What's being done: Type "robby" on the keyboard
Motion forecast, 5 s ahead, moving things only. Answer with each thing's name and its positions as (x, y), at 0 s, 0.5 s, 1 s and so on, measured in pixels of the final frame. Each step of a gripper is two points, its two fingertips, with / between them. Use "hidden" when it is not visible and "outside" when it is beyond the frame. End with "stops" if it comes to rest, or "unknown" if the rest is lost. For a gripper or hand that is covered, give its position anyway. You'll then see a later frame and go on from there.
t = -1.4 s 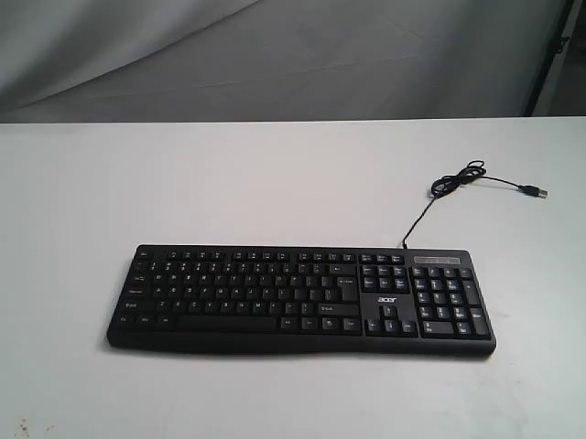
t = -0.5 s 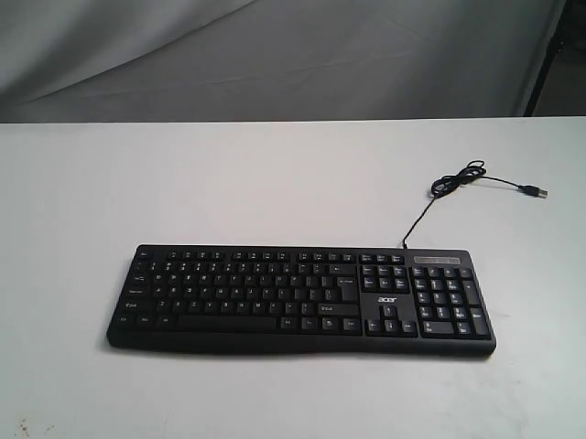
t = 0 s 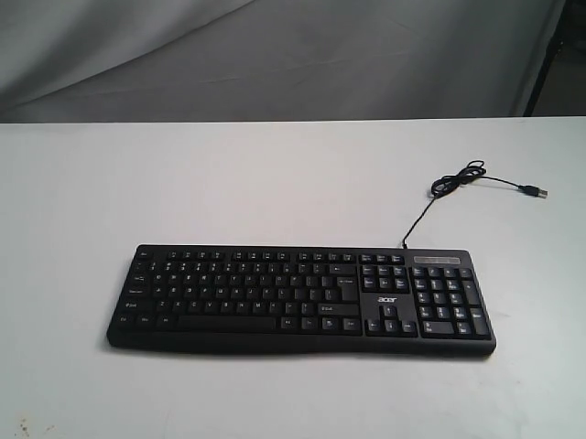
robot's right gripper: outside (346, 207)/(346, 207) (230, 261)/(230, 261) (193, 259)/(193, 259) (197, 262)/(197, 262) (199, 268)/(199, 268) (203, 273)/(203, 273) (267, 253)/(267, 253) (281, 261)/(281, 261) (278, 260)/(278, 260) (281, 273)/(281, 273)

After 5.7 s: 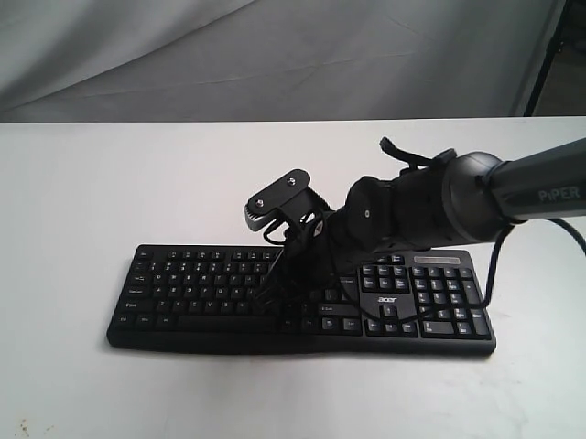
robot's right gripper: (281, 273)/(281, 273) (258, 259)/(258, 259) (213, 298)/(213, 298) (216, 299)/(216, 299) (219, 298)/(219, 298) (223, 301)/(223, 301) (222, 272)/(222, 272) (233, 266)/(233, 266) (233, 268)/(233, 268) (234, 271)/(234, 271) (230, 254)/(230, 254)

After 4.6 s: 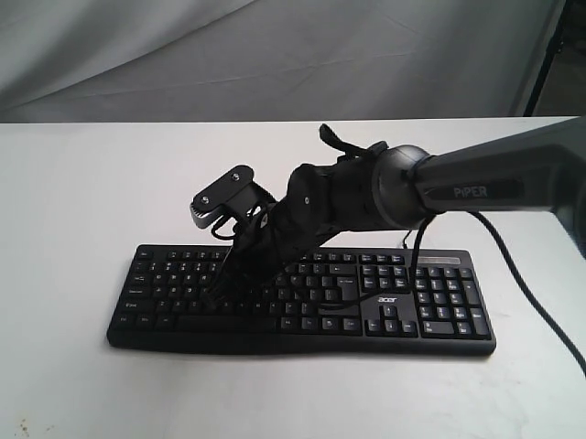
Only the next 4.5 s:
robot's right gripper: (234, 271)/(234, 271) (230, 241)/(230, 241) (338, 257)/(338, 257) (377, 231)/(377, 231) outside outside outside outside stops

